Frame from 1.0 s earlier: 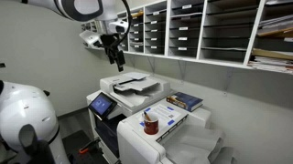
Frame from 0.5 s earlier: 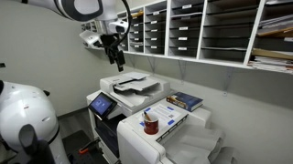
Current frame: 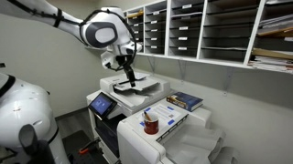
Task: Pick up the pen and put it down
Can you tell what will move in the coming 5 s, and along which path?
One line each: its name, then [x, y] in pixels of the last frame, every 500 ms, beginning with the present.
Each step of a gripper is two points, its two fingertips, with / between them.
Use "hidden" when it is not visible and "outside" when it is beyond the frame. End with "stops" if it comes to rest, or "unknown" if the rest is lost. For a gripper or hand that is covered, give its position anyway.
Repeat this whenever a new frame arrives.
gripper: [134, 86]/[129, 79] [147, 108]/[147, 99] [146, 116]/[151, 107] [145, 117]/[151, 108] [143, 117]/[150, 111] [147, 117]/[151, 114] [146, 121]/[150, 118] [149, 112]/[149, 112] [147, 110]/[148, 108] [146, 117]/[150, 114] [149, 120]/[152, 117]

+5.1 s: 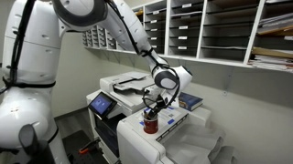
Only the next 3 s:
orange and black pen: [149, 119] [149, 115] [148, 111] [146, 106] [146, 105] [151, 109] [155, 110]
gripper: [148, 120]/[152, 117] [148, 120]/[149, 119] [149, 116]/[150, 115] [144, 106]/[145, 105] [143, 104]/[143, 103] [151, 111]/[151, 110] [154, 109]/[154, 106]

